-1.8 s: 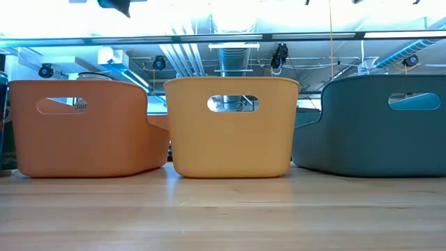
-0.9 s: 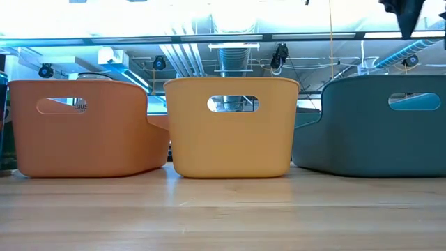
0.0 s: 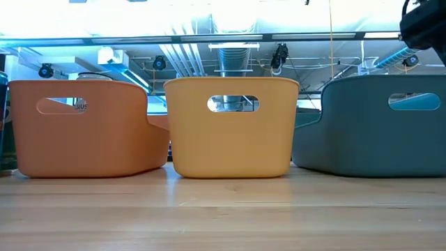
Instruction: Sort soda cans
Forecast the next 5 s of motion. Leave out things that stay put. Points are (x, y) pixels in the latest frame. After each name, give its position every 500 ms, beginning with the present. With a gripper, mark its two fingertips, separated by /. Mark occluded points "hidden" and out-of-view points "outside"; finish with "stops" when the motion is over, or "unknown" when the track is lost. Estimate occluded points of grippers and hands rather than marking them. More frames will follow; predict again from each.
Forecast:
silver Celsius can with blue band: hidden hidden hidden hidden hidden hidden (252, 0) (241, 11) (220, 11) (211, 14) (206, 13)
left gripper: outside outside outside outside outside outside outside outside (201, 1)/(194, 0) (203, 24)/(201, 0) (220, 30)/(208, 0)
right gripper: (445, 87)/(445, 91) (445, 93)/(445, 96) (445, 76)/(445, 80) (445, 63)/(445, 66) outside outside outside outside (226, 0)/(244, 0) (222, 0)/(239, 3) (220, 0)/(236, 2)

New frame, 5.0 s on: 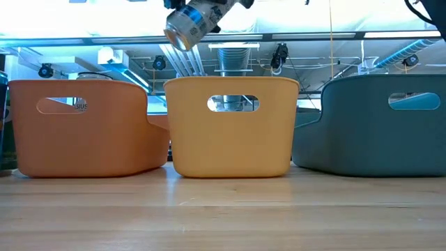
silver Celsius can with blue band: (206, 13) (201, 6) (171, 0) hidden hidden hidden hidden (231, 0) (205, 12) (172, 26) (153, 63)
left gripper: (220, 30)/(208, 0) (228, 15)/(213, 0) outside outside outside outside outside outside outside (162, 4)/(152, 14) (151, 42)/(145, 46)
right gripper: (220, 0)/(236, 2) (217, 0)/(234, 0) outside outside outside outside outside (219, 6)/(249, 6) outside outside outside

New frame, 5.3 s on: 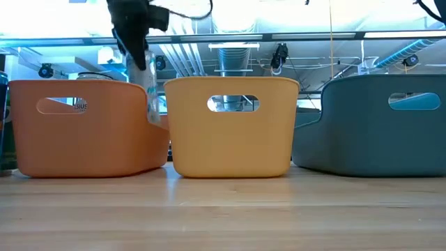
silver Celsius can with blue band: (144, 88) (136, 111) (135, 121) stops
left gripper: (144, 70)/(140, 70) (136, 96)/(135, 93) (137, 103)/(139, 98) (144, 77)/(145, 73) (155, 37)/(151, 34) (160, 19)/(153, 17) (161, 16)/(153, 16) (162, 13)/(153, 15) outside outside outside
right gripper: outside outside outside outside (300, 58)/(325, 58) (306, 74)/(332, 74) (316, 102)/(344, 102) (326, 129)/(355, 129) (325, 123)/(353, 123) (325, 116)/(350, 116) (288, 81)/(312, 85)

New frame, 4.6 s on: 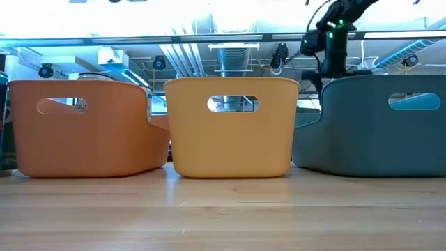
silver Celsius Arctic Vibe can: hidden hidden (222, 44) (190, 26) (164, 9) (165, 10) (165, 9) (163, 7) hidden hidden hidden
left gripper: outside outside (94, 15)/(98, 8) (132, 20)/(129, 6) (163, 16)/(151, 1) (179, 24)/(159, 0) (183, 23)/(162, 0) (182, 18)/(161, 0) outside outside outside
right gripper: (325, 115)/(350, 115) (278, 73)/(302, 78) (232, 31)/(255, 40) (195, 10)/(216, 19) (172, 0)/(192, 3) (173, 0)/(193, 4) (174, 0)/(193, 3) (172, 0)/(192, 1) outside outside outside

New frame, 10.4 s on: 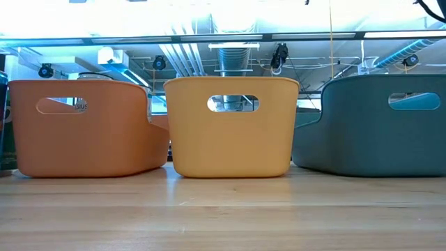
silver Celsius Arctic Vibe can: hidden hidden hidden (158, 16) (145, 49) (140, 80) (140, 90) (142, 88) (144, 87) (145, 85) (142, 89)
left gripper: outside outside outside (155, 3)/(157, 0) (154, 24)/(160, 14) (152, 54)/(160, 42) (152, 64)/(160, 54) (154, 63)/(163, 54) (156, 63)/(165, 54) (158, 61)/(167, 51) (156, 64)/(164, 56)
right gripper: outside outside outside outside outside outside outside outside outside (189, 15)/(194, 15) (168, 28)/(174, 30)

